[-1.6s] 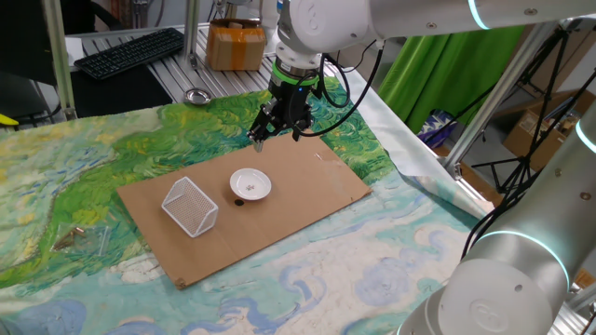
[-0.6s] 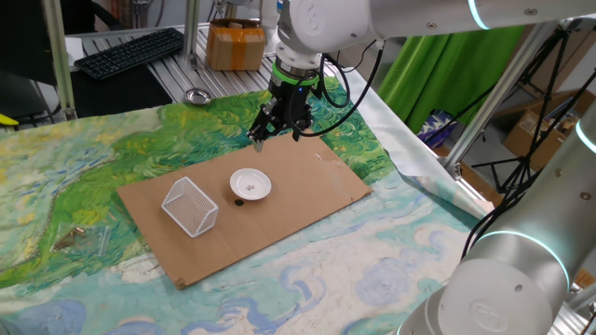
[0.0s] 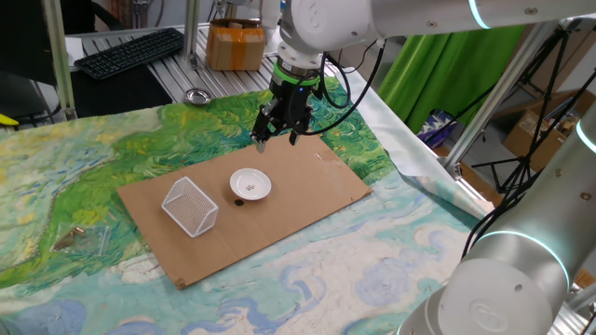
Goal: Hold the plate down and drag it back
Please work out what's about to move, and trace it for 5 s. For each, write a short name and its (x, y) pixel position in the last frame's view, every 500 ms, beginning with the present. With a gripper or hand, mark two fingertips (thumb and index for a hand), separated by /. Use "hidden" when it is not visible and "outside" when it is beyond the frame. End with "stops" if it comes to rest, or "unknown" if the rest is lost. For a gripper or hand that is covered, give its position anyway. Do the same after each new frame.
gripper: (257, 149)/(293, 140) (264, 149)/(283, 147) (270, 149)/(277, 148) stops

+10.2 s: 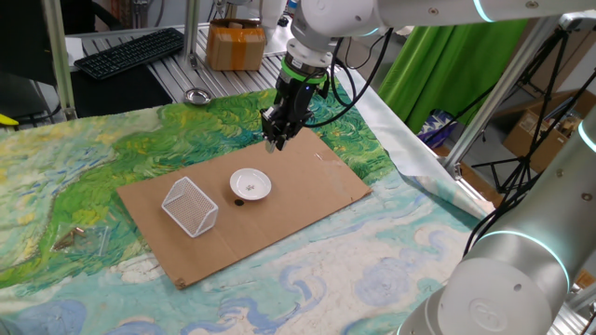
gripper: (269, 150)/(276, 148) (269, 150)/(276, 148) (269, 150)/(276, 148) (269, 150)/(276, 148) (269, 150)/(275, 148) (269, 150)/(276, 148) (269, 150)/(275, 148) (268, 150)/(275, 148) (265, 150)/(272, 149) (264, 152)/(269, 151) (266, 155)/(266, 155)

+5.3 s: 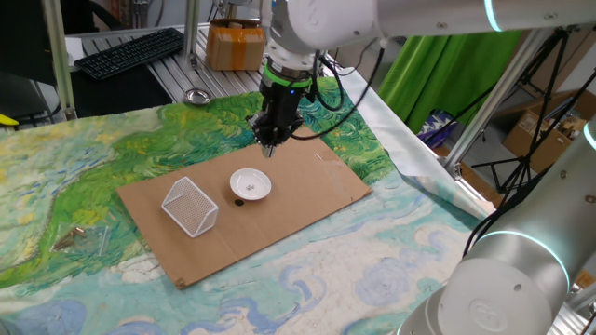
small white plate: (250, 184) (250, 184) (250, 184) (222, 197) (201, 205) (200, 205) (198, 205) (199, 203) stops
human hand: outside (187, 73)/(193, 89) (239, 147)/(244, 164) (226, 167)/(222, 182) (210, 176)/(202, 184) (204, 168)/(195, 179) (198, 160)/(188, 174) (193, 178)/(185, 195) (199, 183)/(188, 199) (199, 148)/(195, 163) (185, 71)/(185, 86)

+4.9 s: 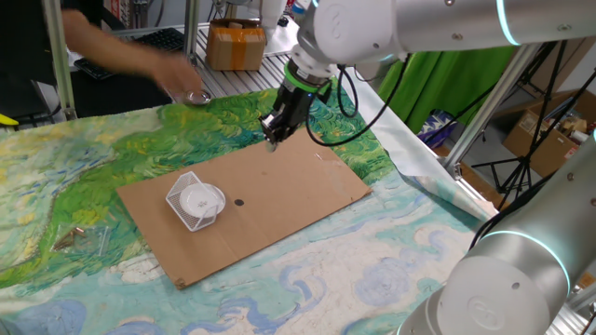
human hand: (201, 83)/(202, 100) (121, 23)/(116, 30) (121, 23)/(116, 31) (120, 23)/(116, 32) (120, 24)/(116, 34) (120, 27)/(116, 38) (121, 28)/(117, 39) stops
gripper: (267, 149)/(267, 149) (265, 149)/(265, 149) (255, 155)/(255, 155) (247, 163)/(247, 163) (234, 173)/(234, 173) (224, 179)/(224, 179) stops

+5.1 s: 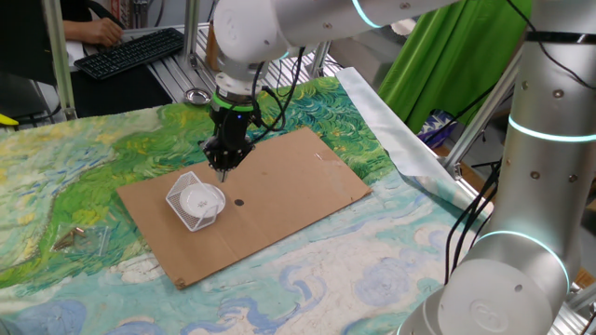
gripper: (220, 180)/(220, 180) (214, 186)/(214, 186) (210, 191)/(210, 191) (210, 193)/(210, 193) (210, 196)/(210, 196) (211, 200)/(211, 200) (212, 200)/(212, 200) (213, 199)/(213, 199) (214, 197)/(214, 197) (217, 196)/(217, 196) (220, 194)/(220, 194)

